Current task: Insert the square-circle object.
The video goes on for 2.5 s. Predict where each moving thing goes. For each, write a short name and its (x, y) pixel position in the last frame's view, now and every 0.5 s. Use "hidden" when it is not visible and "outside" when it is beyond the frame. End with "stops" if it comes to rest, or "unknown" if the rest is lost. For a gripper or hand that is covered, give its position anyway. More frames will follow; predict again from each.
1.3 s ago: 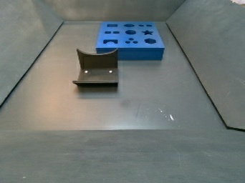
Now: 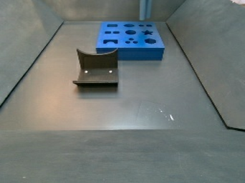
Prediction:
light blue two-pronged square-circle peg: (145, 8) (145, 9) (145, 10) (146, 11) (148, 12) (148, 13)

